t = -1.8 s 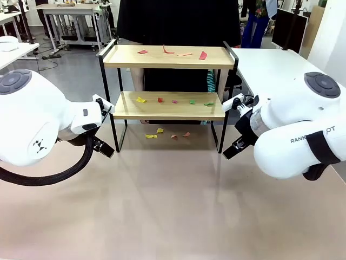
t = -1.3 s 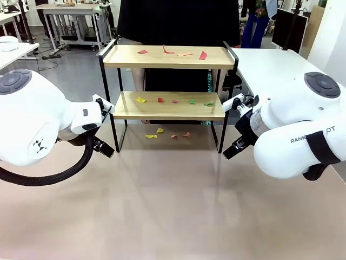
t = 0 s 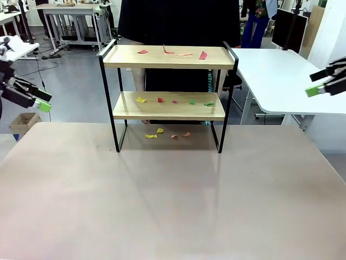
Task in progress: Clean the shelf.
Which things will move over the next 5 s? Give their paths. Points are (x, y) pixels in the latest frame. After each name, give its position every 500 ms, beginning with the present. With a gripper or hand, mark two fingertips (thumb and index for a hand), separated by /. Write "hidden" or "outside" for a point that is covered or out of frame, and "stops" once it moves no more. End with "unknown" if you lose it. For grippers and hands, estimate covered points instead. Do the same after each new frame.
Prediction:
turquoise microfiber duster: (210, 97) (210, 97) (210, 97) (210, 97) (210, 97) (210, 97) (210, 97) (210, 97) (210, 97) (211, 97) (232, 85)
hand on the right: (208, 108)/(210, 117) (208, 108)/(210, 117) (208, 108)/(210, 117) (208, 108)/(210, 117) (208, 108)/(210, 117) (208, 108)/(210, 117) (208, 108)/(210, 117) (208, 108)/(210, 117) (208, 108)/(210, 117) (210, 108)/(211, 116) (237, 89)/(235, 101)
robot's left gripper: (50, 109)/(51, 99) (57, 114)/(59, 101) (57, 114)/(59, 101) (52, 114)/(57, 103) (46, 108)/(54, 94) (45, 106)/(54, 92) (42, 106)/(51, 91) stops
robot's right gripper: (312, 81)/(308, 93) (319, 93)/(319, 107) (318, 94)/(318, 108) (328, 93)/(328, 106) (335, 87)/(337, 97) (340, 84)/(343, 92) (342, 82)/(345, 90) stops

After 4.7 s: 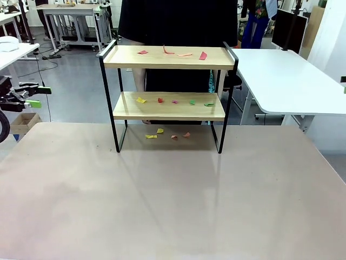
turquoise microfiber duster: (211, 96) (246, 77) (264, 60) (265, 60) (264, 62) (265, 66) (269, 67) stops
hand on the left: (149, 116)/(151, 123) (148, 116)/(150, 123) (144, 115)/(146, 122) (138, 114)/(140, 121) (138, 113)/(141, 121) (145, 115)/(148, 122) stops
hand on the right: (212, 107)/(212, 116) (253, 76)/(250, 91) (271, 56)/(263, 78) (271, 57)/(263, 79) (269, 61)/(262, 81) (270, 64)/(264, 85) (275, 65)/(268, 86) stops
robot's right gripper: (343, 82)/outside (343, 82)/outside (343, 82)/outside (343, 82)/outside (343, 82)/outside outside (335, 35)/(322, 37) (327, 47)/(306, 48) (323, 56)/(303, 57) (315, 81)/(291, 81) (307, 90)/(283, 90)

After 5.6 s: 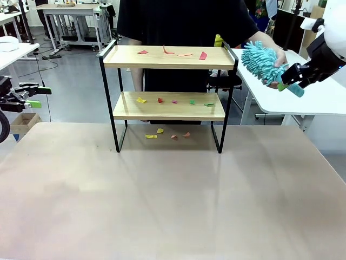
turquoise microfiber duster: (270, 68) (268, 67) (267, 66) (266, 68) (266, 71) (268, 73) (279, 85) (303, 116) (301, 165) (292, 186) (292, 186)
hand on the right: (276, 66)/(269, 86) (274, 65)/(264, 84) (272, 63)/(260, 83) (245, 83)/(239, 97) (218, 102)/(218, 112) (209, 108)/(210, 117) stops
robot's right gripper: (289, 90)/(287, 90) (292, 90)/(284, 90) (290, 90)/(286, 90) (290, 88)/(287, 88) (289, 91)/(286, 91) (290, 91)/(286, 91) (308, 97)/(304, 98) outside outside outside outside

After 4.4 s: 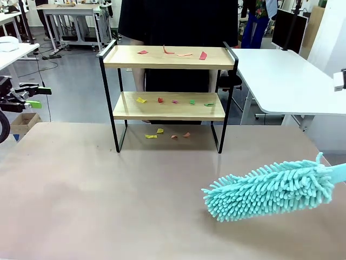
turquoise microfiber duster: (292, 186) (292, 186) (292, 186) (292, 186) (292, 186) (288, 184) (266, 175) (244, 166) (219, 158) (184, 151) (175, 151)
hand on the left: (148, 115)/(150, 122) (149, 115)/(151, 122) (165, 110)/(164, 118) (172, 118)/(171, 127) (176, 122)/(174, 130) (175, 123)/(173, 130) (170, 119)/(168, 126) (164, 115)/(163, 122) (158, 112)/(157, 119) (149, 113)/(150, 119) (149, 113)/(150, 120)
robot's right gripper: outside outside outside outside outside outside outside outside (268, 167)/(265, 166) (219, 169)/(215, 169) (213, 172)/(209, 172)

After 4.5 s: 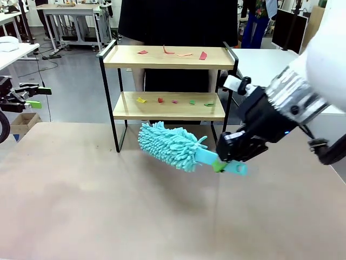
turquoise microfiber duster: (184, 151) (175, 151) (167, 151) (158, 151) (148, 146) (142, 139) (139, 135) stops
robot's right gripper: (219, 169)/(215, 169) (213, 172)/(209, 172) (198, 176)/(194, 176) (175, 177)/(171, 176) (158, 173)/(154, 172) (149, 162)/(145, 161) (143, 158)/(139, 157) (140, 160)/(136, 159) (143, 159)/(139, 158) (144, 155)/(140, 154) (140, 157)/(136, 156)

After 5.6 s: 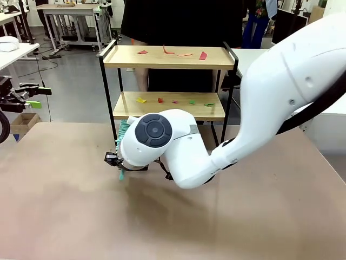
turquoise microfiber duster: (126, 141) (125, 142) (126, 141) (144, 140) (162, 138) (181, 137) (200, 134) (211, 132) (212, 133) (209, 131) (209, 131)
robot's right gripper: (125, 168)/(121, 167) (122, 168)/(119, 167) (124, 168)/(120, 167) (143, 169)/(139, 167) (161, 167)/(158, 166) (181, 167)/(177, 166) (202, 166)/(199, 164) (218, 159)/(214, 158) (218, 160)/(214, 159) (212, 158)/(209, 157) (218, 152)/(214, 151)

